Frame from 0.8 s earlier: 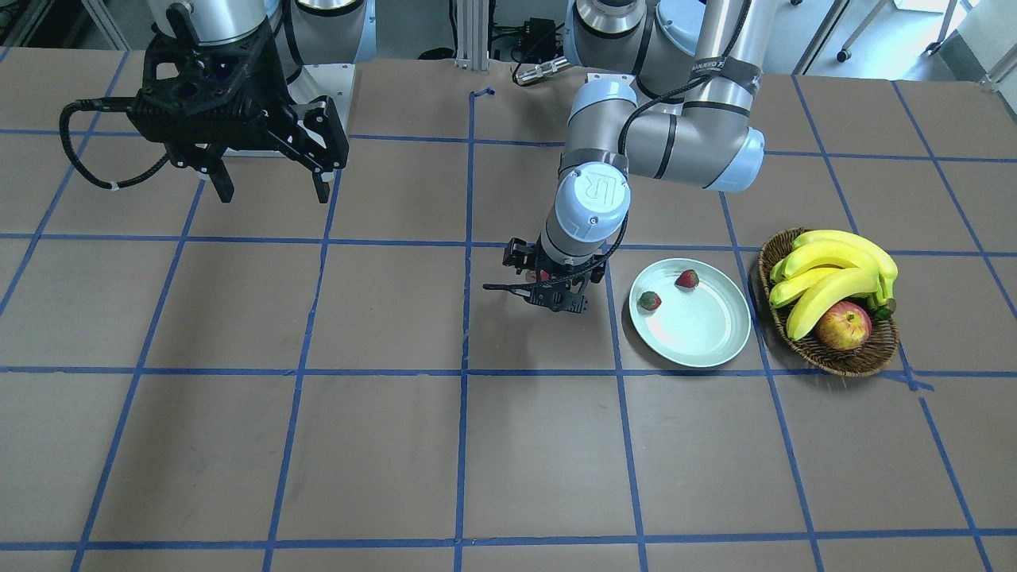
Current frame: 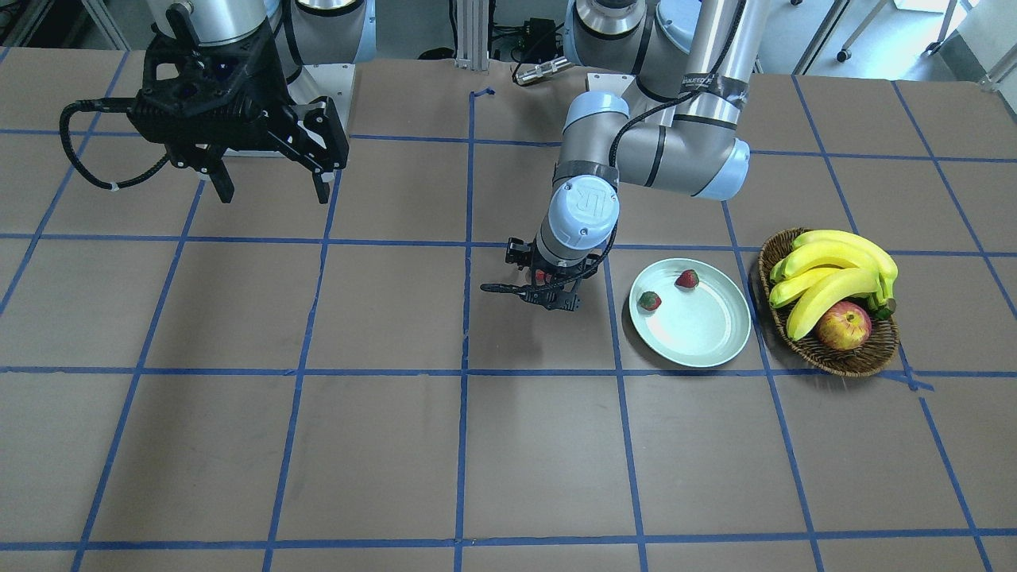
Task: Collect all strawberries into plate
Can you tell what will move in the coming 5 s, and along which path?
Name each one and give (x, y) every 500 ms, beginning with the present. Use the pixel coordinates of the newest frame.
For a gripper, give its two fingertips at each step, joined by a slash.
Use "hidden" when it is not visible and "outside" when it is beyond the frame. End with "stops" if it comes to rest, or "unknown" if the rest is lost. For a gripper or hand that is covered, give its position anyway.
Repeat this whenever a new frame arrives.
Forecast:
red strawberry: (543, 278) (549, 285) (555, 292) (573, 300) (635, 312) (697, 324) (711, 333) stops
robot's left gripper: (563, 273)/(520, 264) (553, 274)/(528, 269) (551, 278)/(530, 274) (584, 312)/(563, 309) (684, 334)/(663, 333) (719, 329)/(698, 331) (733, 312)/(689, 317) (779, 301)/(722, 310) (817, 263)/(752, 273) (817, 226)/(749, 240) (789, 194)/(718, 204)

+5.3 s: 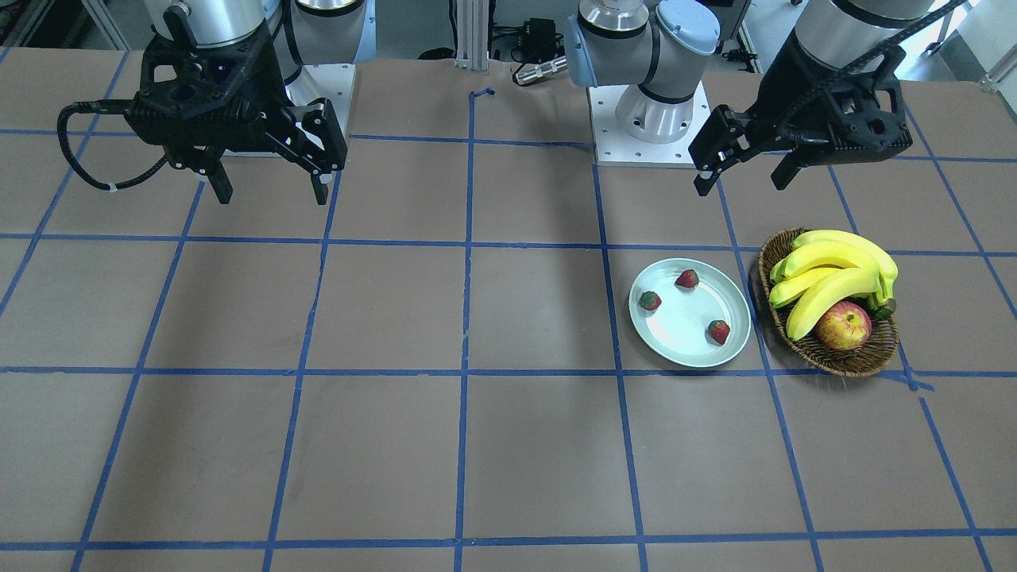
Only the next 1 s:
robot's left gripper: (773, 186)/(703, 192) (742, 186)/(669, 185) (743, 183)/(669, 183)

